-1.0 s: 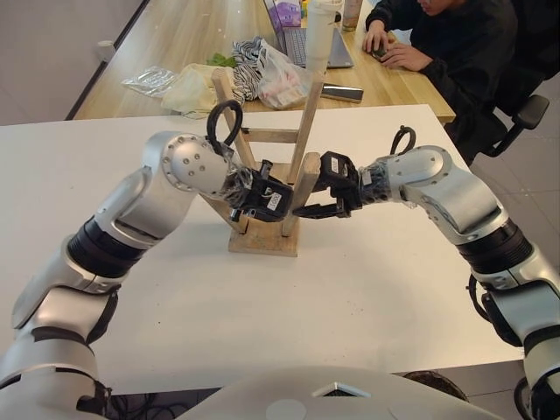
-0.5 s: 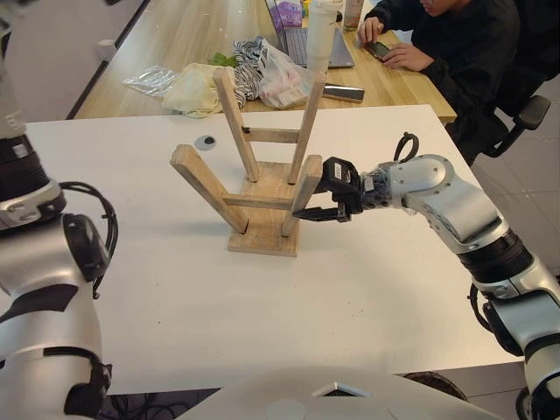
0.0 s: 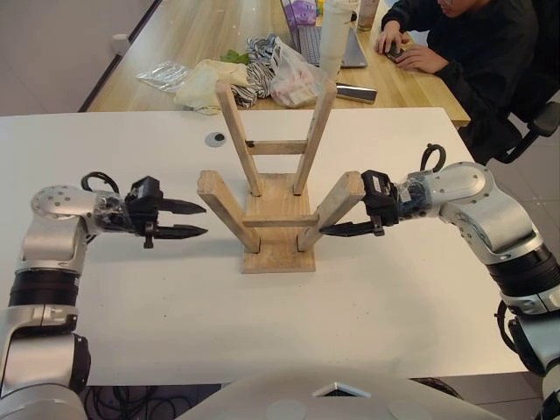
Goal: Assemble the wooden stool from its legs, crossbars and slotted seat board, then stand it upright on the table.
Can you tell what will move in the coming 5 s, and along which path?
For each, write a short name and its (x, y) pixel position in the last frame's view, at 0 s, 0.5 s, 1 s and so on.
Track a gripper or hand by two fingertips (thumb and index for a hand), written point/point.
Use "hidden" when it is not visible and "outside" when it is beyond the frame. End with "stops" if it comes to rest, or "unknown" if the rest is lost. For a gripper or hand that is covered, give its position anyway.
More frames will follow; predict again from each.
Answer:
wooden stool: (277, 193) (277, 193) (277, 196) (277, 192) (282, 196) (287, 198) (290, 198) (294, 199) (298, 203) (299, 199) (295, 188)
left gripper: (207, 210)/(207, 230) (233, 213)/(235, 246) (238, 211)/(243, 232) (238, 206)/(246, 228) (300, 217)/(309, 244) (316, 225)/(326, 257) (261, 227)/(273, 264) (221, 229)/(233, 268) (238, 230)/(247, 260) (242, 213)/(251, 231) (225, 196)/(233, 206)
right gripper: (325, 203)/(319, 230) (326, 204)/(321, 231) (325, 204)/(321, 231) (319, 205)/(313, 228) (355, 189)/(337, 210) (380, 187)/(354, 208) (387, 206)/(363, 228) (386, 223)/(365, 246) (352, 230)/(339, 250) (336, 216)/(328, 228) (357, 189)/(349, 193)
human hand on the left: (399, 51)/(387, 52) (402, 46)/(394, 48) (394, 39)/(388, 46) (395, 41)/(388, 49) (396, 34)/(390, 42) (397, 31)/(391, 39) (396, 34)/(389, 42) stops
human hand on the right: (404, 48)/(395, 61) (405, 50)/(396, 62) (405, 50)/(396, 62) (404, 54)/(395, 65) (406, 47)/(397, 54) (406, 43)/(397, 50) (405, 46)/(396, 55) (404, 48)/(394, 58) (403, 48)/(392, 57) stops

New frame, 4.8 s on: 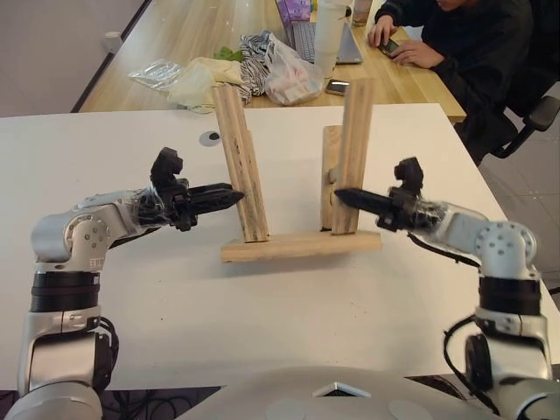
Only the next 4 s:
wooden stool: (297, 190) (293, 184) (292, 179) (300, 144) (304, 117) (306, 94) (307, 81) stops
left gripper: (235, 187)/(244, 195) (210, 210)/(217, 222) (235, 218)/(238, 233) (235, 163)/(242, 172) (220, 146)/(228, 151) (205, 140)/(212, 144) (193, 144)/(202, 145) (186, 161)/(200, 158) (179, 178)/(199, 172)
right gripper: (343, 189)/(334, 192) (378, 190)/(371, 194) (354, 202)/(347, 217) (367, 169)/(359, 178) (387, 141)/(384, 147) (404, 116)/(409, 122) (405, 112)/(416, 116) (382, 137)/(399, 139) (358, 162)/(381, 162)
human hand on the left: (391, 35)/(384, 45) (393, 32)/(387, 41) (397, 31)/(390, 40) (395, 31)/(388, 39) (397, 34)/(389, 40) (401, 38)/(390, 41) (396, 35)/(384, 37) (381, 23)/(369, 26) (365, 10)/(354, 15)
human hand on the right: (401, 45)/(390, 56) outside (406, 38)/(400, 43) (406, 42)/(397, 51) (406, 42)/(397, 52) (406, 41)/(397, 51) (406, 41)/(396, 51) (405, 42)/(394, 53) (404, 43)/(392, 55)

